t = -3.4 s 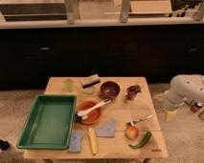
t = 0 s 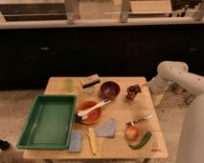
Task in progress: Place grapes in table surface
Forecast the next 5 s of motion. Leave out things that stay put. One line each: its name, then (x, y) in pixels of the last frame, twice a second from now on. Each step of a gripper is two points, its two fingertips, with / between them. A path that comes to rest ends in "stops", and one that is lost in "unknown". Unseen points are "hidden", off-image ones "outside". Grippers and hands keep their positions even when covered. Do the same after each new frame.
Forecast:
bunch of red grapes: (133, 91) (133, 91) (133, 91) (133, 91) (133, 92) (133, 91) (132, 91) (131, 89) (132, 87) (132, 84) (134, 80)
robot's right gripper: (152, 104)/(141, 87) (151, 104)/(140, 87) (147, 101)/(135, 85) (143, 98)/(131, 83) (139, 94)/(134, 88) (137, 91)/(137, 90) (137, 90)/(136, 89) (136, 86)/(135, 85) (137, 83)/(137, 82) (136, 79)/(136, 78) (136, 76)/(136, 75)

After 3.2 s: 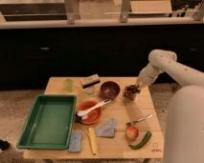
bunch of red grapes: (131, 90) (131, 88) (132, 86) (133, 82) (135, 80) (135, 82) (134, 86) (133, 89) (133, 91) (133, 93) (132, 97)
robot's right gripper: (136, 88)/(135, 87) (136, 85)/(136, 84) (137, 81)/(136, 80) (136, 78)/(135, 77) (136, 75)/(136, 74) (136, 80)/(135, 79) (135, 84)/(134, 83) (135, 88)/(134, 87) (135, 91)/(134, 90) (134, 94)/(133, 93) (133, 97)/(133, 96)

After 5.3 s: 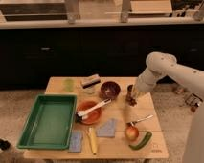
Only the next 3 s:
bunch of red grapes: (131, 100) (132, 105) (131, 107) (131, 110) (131, 111) (132, 111) (132, 113)
robot's right gripper: (132, 98)/(131, 97) (131, 101)/(130, 100) (133, 105)/(129, 101) (132, 107)/(129, 104) (133, 109)/(127, 103) (133, 110)/(128, 104) (136, 113)/(126, 102)

